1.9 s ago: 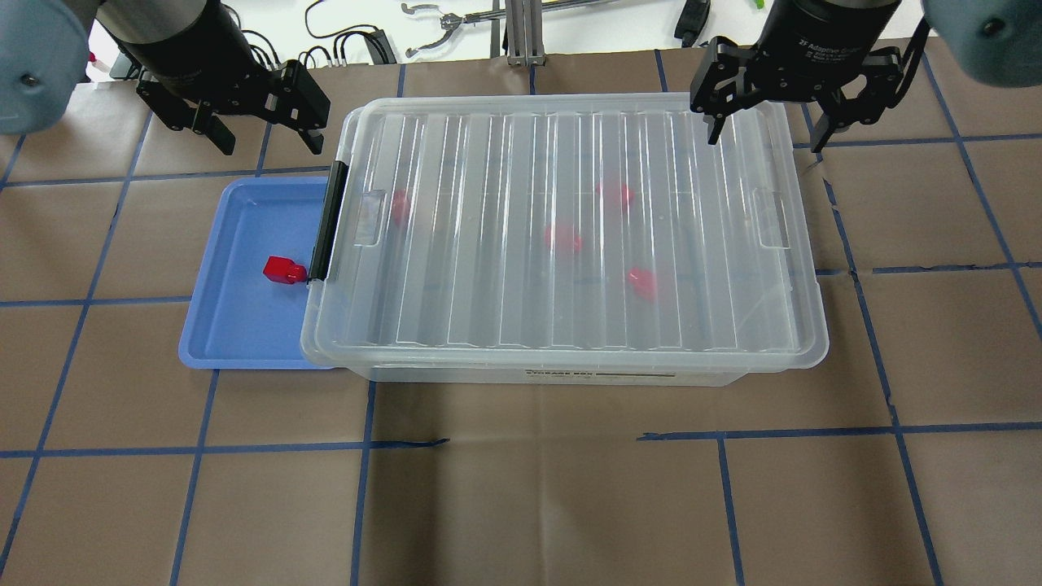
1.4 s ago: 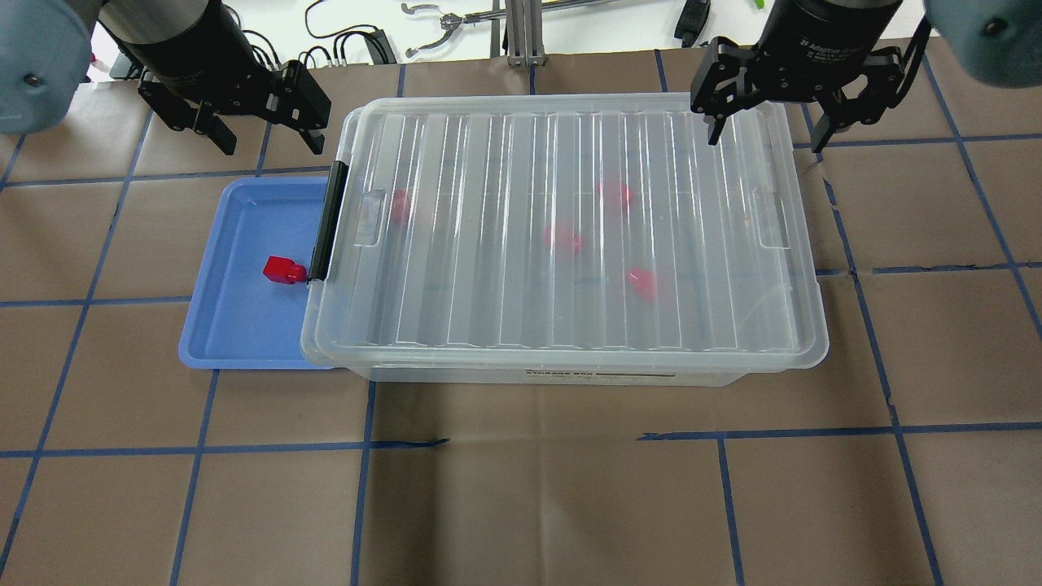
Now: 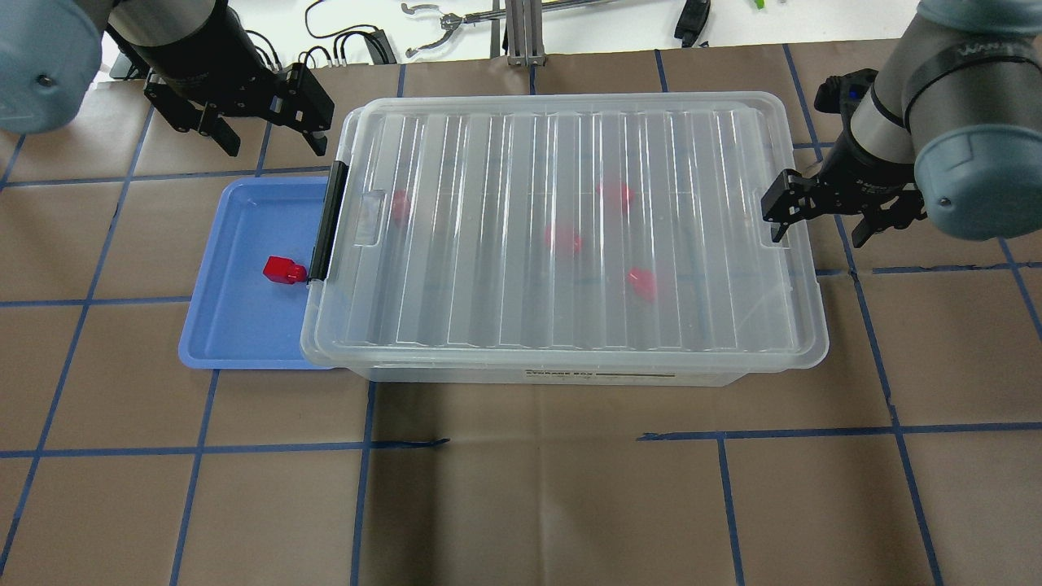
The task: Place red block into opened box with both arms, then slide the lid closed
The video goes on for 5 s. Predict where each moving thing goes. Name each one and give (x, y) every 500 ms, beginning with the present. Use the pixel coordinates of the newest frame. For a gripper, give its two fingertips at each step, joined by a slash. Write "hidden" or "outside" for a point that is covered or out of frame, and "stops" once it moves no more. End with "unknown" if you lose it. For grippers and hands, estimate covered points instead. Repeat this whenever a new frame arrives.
clear plastic lid: (567, 225) (574, 225) (581, 225) (615, 224) (652, 224) (690, 226) (722, 227) (734, 228) stops
robot's left gripper: (240, 149)/(320, 148) (241, 148)/(320, 147) (240, 148)/(320, 147) (240, 148)/(320, 147) (241, 148)/(320, 149) (245, 147)/(311, 173) (255, 143)/(293, 193) (212, 125)/(221, 189) (221, 145)/(211, 208) (255, 193)/(248, 248) (284, 231)/(276, 279)
robot's right gripper: (778, 235)/(853, 240) (792, 243)/(867, 240) (803, 246)/(878, 238) (835, 241)/(911, 231) (876, 241)/(954, 234) (915, 245)/(994, 240) (951, 249)/(1032, 244) (966, 240)/outside (906, 181)/(992, 178) (789, 146)/(880, 144) (702, 168)/(792, 167)

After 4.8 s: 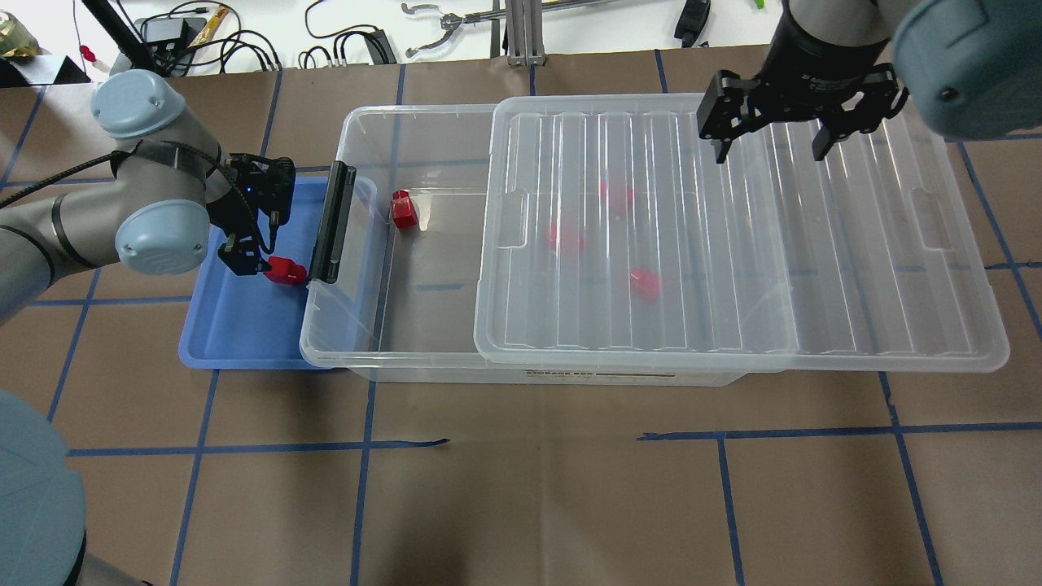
red block: (285, 270) (285, 270) (288, 264) (268, 242) (293, 227) (320, 213) (389, 223) (419, 249) (427, 258) (434, 265) (440, 270)
robot's left gripper: (272, 215)/(265, 267) (289, 239)/(280, 285) (290, 250)/(282, 274) (269, 235)/(263, 254) (237, 217)/(232, 239) (304, 204)/(303, 227) (389, 214)/(388, 236) (417, 241)/(417, 261) (437, 253)/(437, 274) (434, 233)/(433, 277) (412, 200)/(414, 250)
robot's right gripper: (726, 155)/(816, 154) (703, 171)/(794, 171) (715, 164)/(805, 167) (707, 163)/(796, 168) (710, 164)/(798, 168) (719, 157)/(809, 162) stops

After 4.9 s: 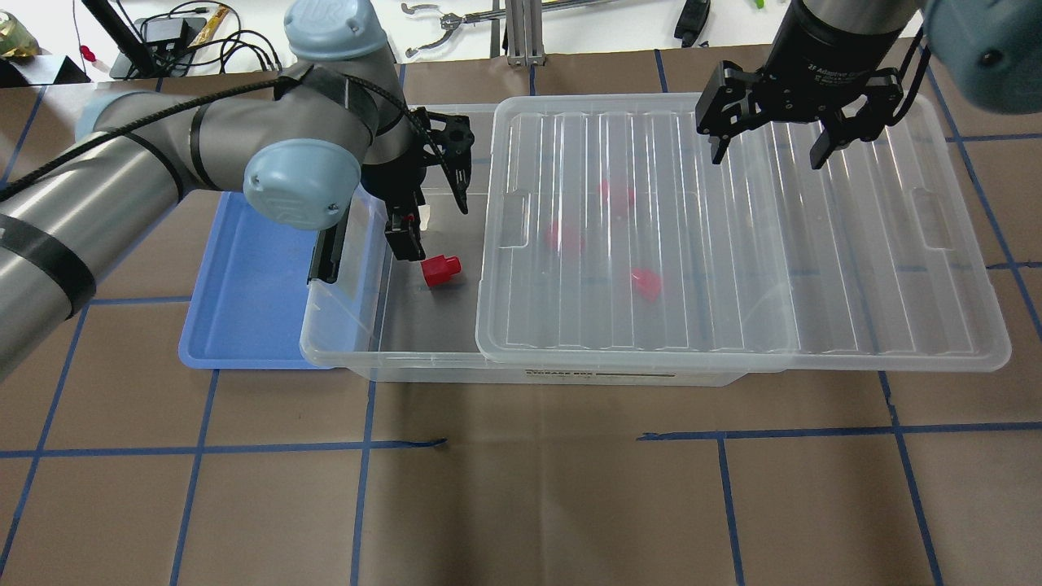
clear plastic lid: (734, 228) (734, 228) (734, 228) (734, 228) (734, 228) (734, 228) (728, 228) (699, 227) (674, 225) (650, 225) (624, 224)
robot's left gripper: (416, 206)/(417, 256) (378, 169)/(396, 218) (311, 149)/(361, 187) (244, 183)/(318, 206) (203, 186)/(285, 196) (198, 191)/(284, 188) stops
robot's right gripper: (718, 157)/(809, 162) (733, 154)/(824, 159) (862, 146)/(951, 150) (986, 179)/outside (1028, 210)/outside (1009, 234)/outside (973, 252)/outside (947, 251)/(1025, 258) (924, 248)/(1001, 251) (898, 245)/(974, 245) (869, 242)/(944, 241)

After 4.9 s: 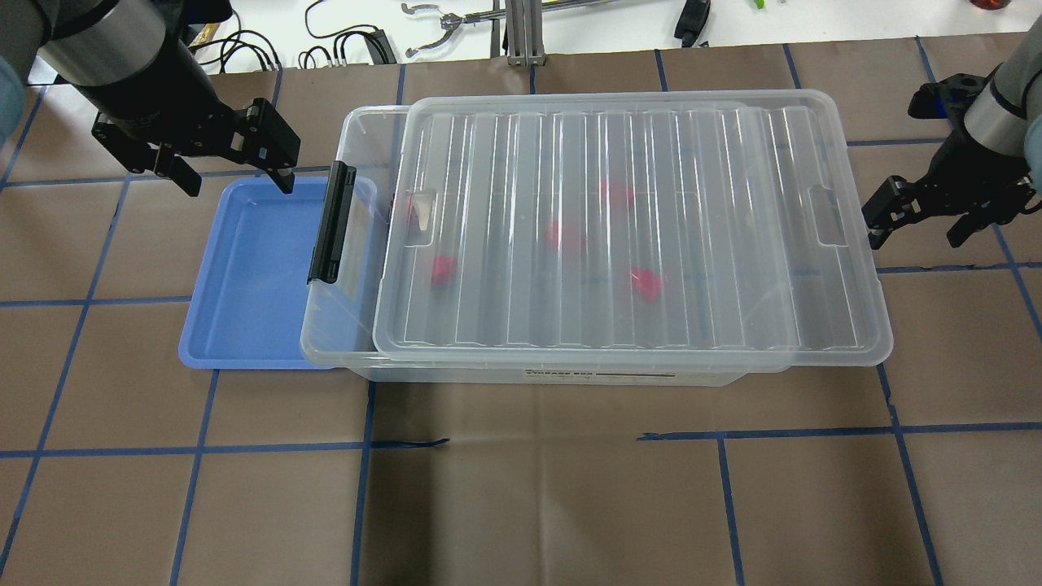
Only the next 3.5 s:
clear plastic lid: (628, 225) (601, 223) (584, 223) (566, 223) stops
robot's right gripper: (875, 243)/(950, 241) (846, 239)/(919, 239) (816, 239)/(888, 237) (823, 210)/(898, 206) (813, 147)/(899, 143) (725, 137)/(818, 138) (705, 145)/(797, 146) (708, 147)/(800, 148)

